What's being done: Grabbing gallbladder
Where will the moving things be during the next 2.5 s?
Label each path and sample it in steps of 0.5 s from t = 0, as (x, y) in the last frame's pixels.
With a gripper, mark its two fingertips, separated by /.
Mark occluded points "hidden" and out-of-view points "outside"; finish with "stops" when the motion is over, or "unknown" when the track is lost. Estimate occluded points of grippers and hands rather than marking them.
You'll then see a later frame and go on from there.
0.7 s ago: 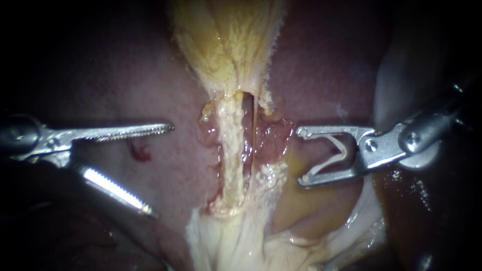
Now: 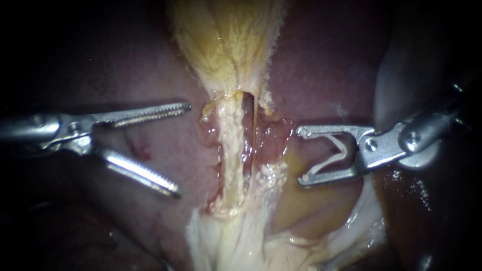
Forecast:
left gripper: (191, 107)/(180, 196) (208, 100)/(206, 159) (225, 93)/(232, 121) (221, 95)/(219, 107) (192, 78)/(188, 90) (167, 77)/(163, 88)

